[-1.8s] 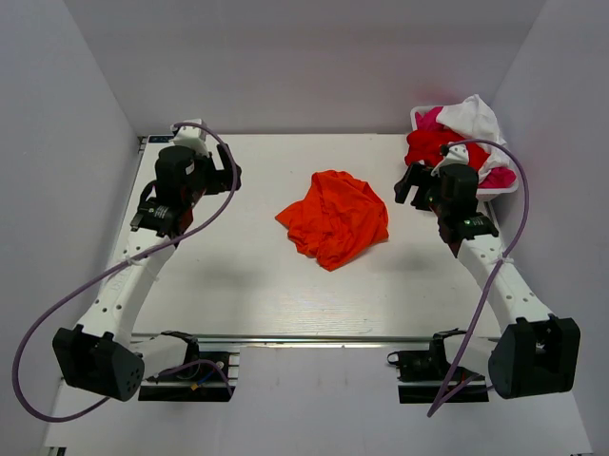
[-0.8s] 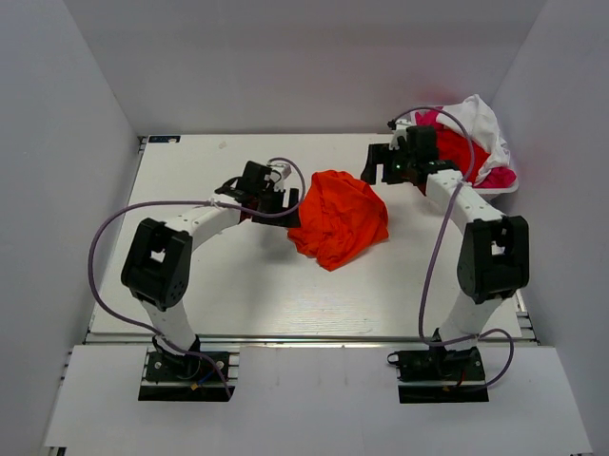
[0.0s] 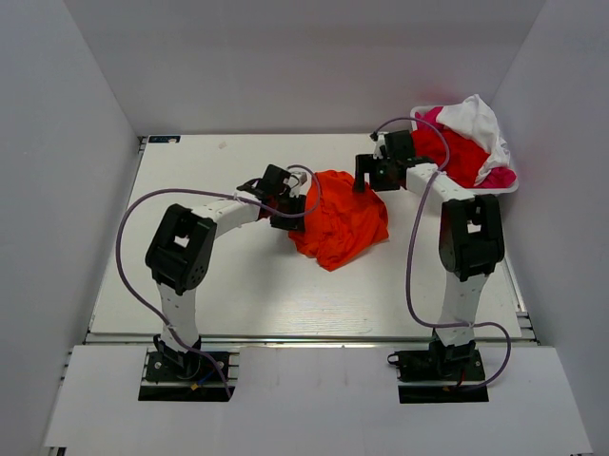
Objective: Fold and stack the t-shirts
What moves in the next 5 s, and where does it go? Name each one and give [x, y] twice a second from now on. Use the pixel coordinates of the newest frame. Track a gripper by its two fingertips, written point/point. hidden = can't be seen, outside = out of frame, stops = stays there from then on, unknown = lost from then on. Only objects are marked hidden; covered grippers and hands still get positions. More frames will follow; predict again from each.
orange t-shirt: [335, 219] [337, 219] [338, 210] [334, 168] [332, 176] [331, 196] [330, 216] [329, 247] stops
robot's left gripper: [294, 229]/[305, 231] [300, 232]/[300, 232] [296, 194]/[296, 194] [259, 142]/[259, 142] [228, 128]/[228, 128] [207, 114]/[207, 114] [227, 116]/[227, 116] [258, 182]/[258, 182] [241, 175]/[263, 173] [238, 169]/[265, 168] [241, 190]/[270, 189]
robot's right gripper: [353, 190]/[376, 188] [360, 191]/[360, 191] [369, 175]/[369, 175] [411, 124]/[411, 124] [440, 117]/[440, 117] [459, 115]/[459, 115] [440, 114]/[440, 114] [383, 179]/[383, 179] [378, 160]/[384, 159] [365, 167]/[392, 164] [365, 177]/[392, 175]

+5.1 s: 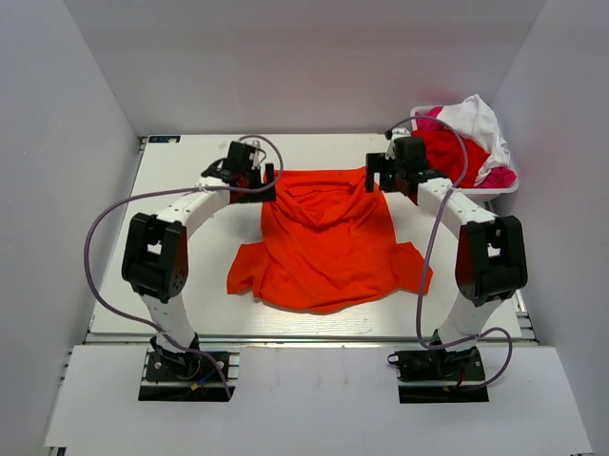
orange t-shirt: [328, 245] [324, 240] [320, 234] [314, 229] [308, 227] stops
robot's left gripper: [246, 200]/[274, 198] [276, 247]/[302, 248] [273, 237]/[300, 235] [272, 195]/[298, 193] [299, 177]/[322, 178] [311, 174]/[332, 176] [286, 162]/[312, 165] [238, 246]/[267, 244] [232, 285]/[261, 282] [240, 291]/[258, 288] [253, 287]/[253, 287]
robot's right gripper: [366, 184]/[393, 182] [360, 213]/[385, 214] [359, 226]/[383, 228] [341, 243]/[363, 242] [302, 274]/[320, 264] [288, 282]/[304, 267] [301, 258]/[322, 244] [336, 244]/[362, 235] [342, 248]/[367, 241] [339, 248]/[364, 241] [346, 248]/[357, 244]

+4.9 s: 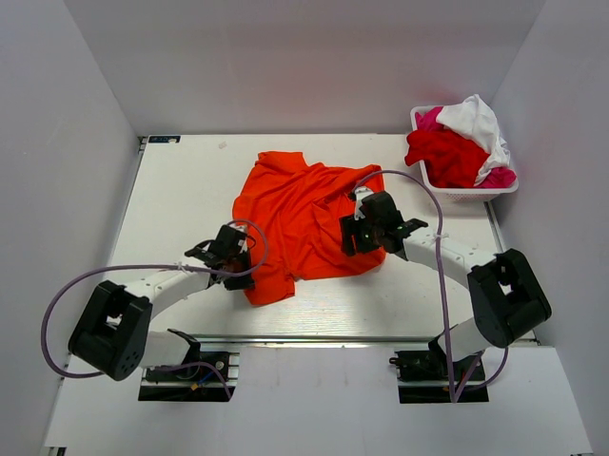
orange t-shirt: [305, 225] [305, 225] [316, 185] [326, 155] [329, 159] [320, 199] [300, 249] [297, 223] [294, 216] stops
robot's left gripper: [253, 286]/[253, 286] [249, 280]/[249, 280] [231, 156]/[231, 156] [205, 84]/[205, 84] [149, 50]/[149, 50] [162, 60]/[162, 60] [234, 160]/[234, 160] [232, 142]/[232, 142] [214, 138]/[241, 135] [216, 161]/[245, 159] [231, 212]/[260, 210]
robot's right gripper: [342, 248]/[359, 242] [360, 237]/[360, 237] [405, 177]/[405, 177] [443, 102]/[443, 102] [495, 88]/[495, 88] [467, 113]/[467, 113] [383, 182]/[383, 182] [370, 146]/[370, 146] [353, 145]/[380, 142] [358, 163]/[387, 161] [361, 205]/[390, 205]

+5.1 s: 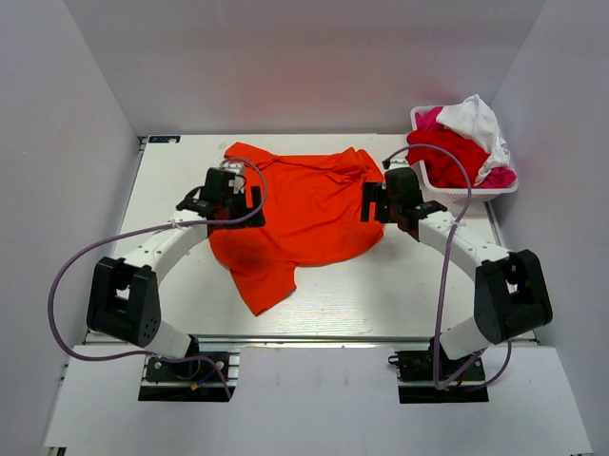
orange t-shirt: [292, 216] [292, 216] [292, 207] [292, 204] [292, 204] [292, 204] [295, 198] [298, 190] [299, 165] [298, 185] [298, 230]
robot's left gripper: [236, 223]/[264, 221] [232, 247]/[260, 242] [233, 226]/[260, 220] [230, 221]/[257, 217] [233, 259]/[261, 254] [239, 284]/[260, 282] [252, 276]/[252, 276] [234, 192]/[234, 192] [186, 103]/[186, 103] [119, 58]/[119, 58] [205, 88]/[205, 88]
robot's right gripper: [363, 212]/[391, 212] [352, 231]/[377, 230] [341, 224]/[365, 223] [346, 207]/[372, 205] [373, 231]/[399, 231] [370, 234]/[387, 234] [372, 227]/[372, 227] [377, 197]/[377, 197] [406, 122]/[406, 122] [465, 114]/[465, 114] [405, 139]/[405, 139]

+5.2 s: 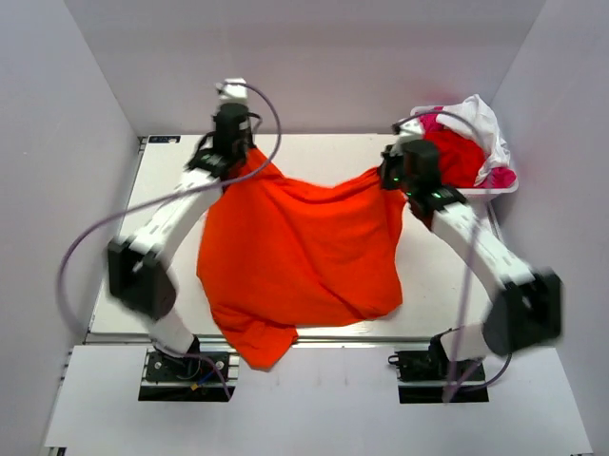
orange t-shirt: [298, 255] [296, 255] [294, 256] [294, 255] [294, 251] [293, 235] [293, 235] [293, 235] [293, 235] [297, 234] [305, 233]
robot's left gripper: [237, 131]/[237, 131] [222, 162]/[250, 161] [218, 178]/[247, 176] [218, 215]/[247, 212] [224, 213]/[252, 211] [223, 201]/[250, 197] [207, 213]/[235, 208] [195, 228]/[223, 221] [196, 210]/[224, 202] [200, 211]/[227, 204] [204, 209]/[231, 201]
robot's right gripper: [379, 169]/[379, 169] [360, 174]/[383, 172] [362, 193]/[390, 192] [361, 215]/[388, 216] [355, 218]/[382, 219] [361, 196]/[387, 198] [379, 222]/[401, 227] [366, 211]/[386, 215] [363, 201]/[376, 203] [369, 201]/[369, 201] [393, 190]/[393, 190]

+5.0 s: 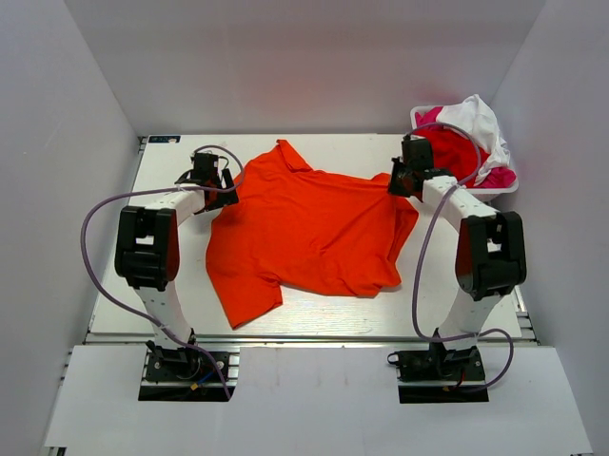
orange t-shirt: [304, 233] [306, 233] [306, 233] [307, 228] [313, 202] [316, 189] [321, 217] [309, 227] [306, 223] [306, 218] [306, 218]
robot's left gripper: [204, 209]/[231, 201] [208, 211]/[235, 205] [217, 207]/[242, 202] [240, 203]/[240, 203] [211, 146]/[211, 146] [174, 123]/[174, 123] [161, 114]/[161, 114] [220, 170]/[220, 170] [224, 165]/[232, 164] [208, 166]/[234, 161] [199, 241]/[226, 229]
robot's right gripper: [392, 190]/[392, 190] [399, 204]/[399, 204] [390, 192]/[390, 192] [385, 174]/[385, 174] [412, 144]/[412, 144] [453, 139]/[453, 139] [475, 139]/[475, 139] [391, 172]/[391, 172] [378, 149]/[378, 149] [367, 164]/[392, 163] [382, 249]/[409, 253]

